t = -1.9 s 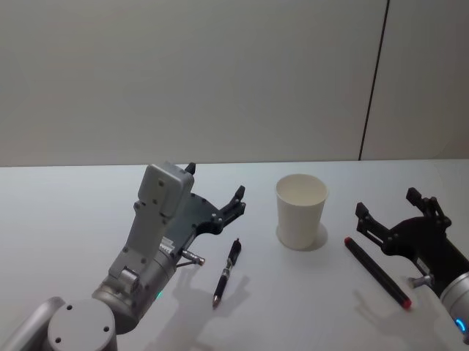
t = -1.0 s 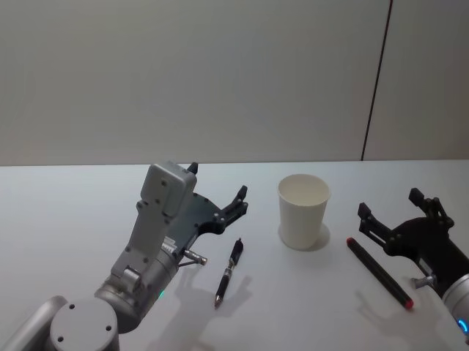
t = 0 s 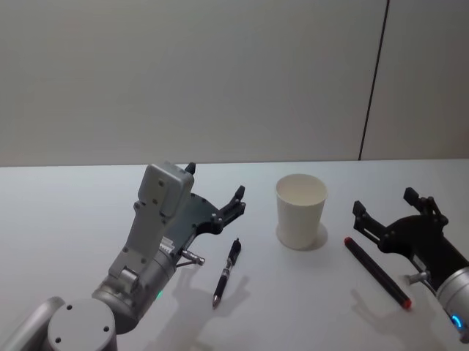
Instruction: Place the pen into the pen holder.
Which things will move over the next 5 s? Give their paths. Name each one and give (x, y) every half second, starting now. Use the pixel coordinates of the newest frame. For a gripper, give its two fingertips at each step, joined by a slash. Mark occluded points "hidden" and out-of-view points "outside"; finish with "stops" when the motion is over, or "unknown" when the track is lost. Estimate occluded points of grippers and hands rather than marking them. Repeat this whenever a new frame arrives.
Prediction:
robot's right gripper: (357, 208)/(406, 193) (356, 210)/(404, 198) (350, 219)/(395, 208) (346, 226)/(390, 216) (349, 230)/(391, 221) (348, 237)/(389, 227) (346, 247)/(385, 237) (347, 251)/(385, 240) (347, 253)/(385, 240) (344, 253)/(379, 239) (338, 253)/(373, 239)

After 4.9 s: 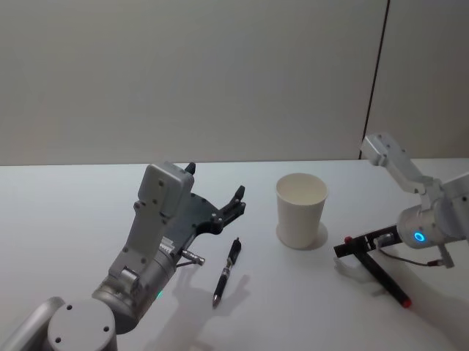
black marker with red ends: (378, 273) (378, 273) (379, 273) (380, 272) (379, 267) (377, 250) (373, 228) (368, 202) (363, 176) (354, 159) (341, 154)
robot's right gripper: (339, 253)/(374, 239) (334, 254)/(369, 239) (340, 254)/(362, 244) (351, 251)/(357, 248) (353, 247)/(359, 244) (352, 227)/(359, 224) (350, 201)/(356, 198) (346, 174)/(353, 170) (343, 148)/(351, 144) (334, 130)/(343, 126) (322, 124)/(330, 120)

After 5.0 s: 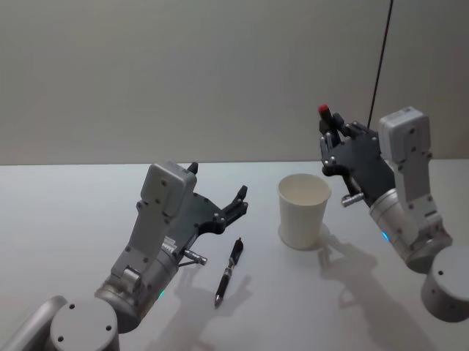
black marker with red ends: (341, 154) (330, 149) (320, 152) (311, 154) (306, 154) (302, 158) (297, 172) (289, 192) (304, 192) (302, 192) (305, 193)
robot's right gripper: (322, 124)/(330, 120) (315, 119)/(324, 115) (306, 121)/(314, 117) (298, 124)/(306, 120) (293, 125)/(301, 121) (290, 129)/(298, 126) (287, 134)/(295, 131) (279, 141)/(298, 132) (270, 148)/(310, 130) (284, 149)/(328, 130) (314, 153)/(359, 136)

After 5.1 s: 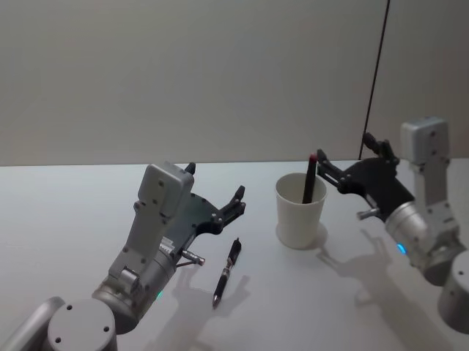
black marker with red ends: (309, 193) (297, 192) (308, 193) stops
robot's left gripper: (193, 169)/(239, 192) (193, 169)/(239, 192) (193, 168)/(239, 192) (193, 169)/(239, 192) (189, 172)/(235, 195) (180, 181)/(225, 203) (174, 193)/(217, 215) (167, 207)/(209, 228) (162, 228)/(202, 247) (165, 247)/(206, 266) (178, 256)/(220, 274)
robot's right gripper: (320, 155)/(365, 138) (347, 170)/(392, 154) (368, 186)/(414, 172) (375, 192)/(421, 178) (377, 194)/(423, 180) stops

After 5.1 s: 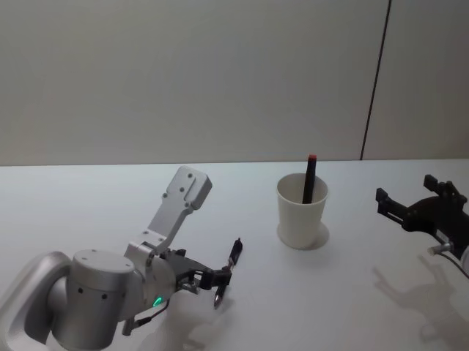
black and silver ballpoint pen: (226, 272) (226, 272) (226, 272) (226, 272) (226, 272) (227, 272) (227, 273) (227, 273) (221, 262) (208, 235) (203, 205)
robot's left gripper: (181, 257)/(223, 275) (193, 256)/(234, 274) (200, 255)/(241, 275) (202, 259)/(243, 278) (202, 261)/(243, 280) (210, 267)/(235, 279) (215, 282)/(222, 285) (214, 286)/(220, 289) (205, 275)/(211, 278) (194, 248)/(201, 251) (186, 219)/(193, 222)

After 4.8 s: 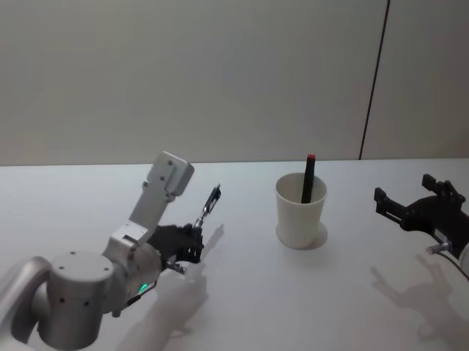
black and silver ballpoint pen: (202, 216) (203, 189) (213, 167) (241, 160) (278, 166) (311, 183) (327, 190) (338, 193) (350, 197) stops
robot's left gripper: (189, 230)/(195, 233) (185, 203)/(191, 206) (196, 187)/(202, 190) (222, 181)/(228, 186) (258, 189)/(263, 194) (285, 206)/(289, 212) (305, 215)/(310, 222) (318, 216)/(322, 222) (323, 215)/(327, 222) stops

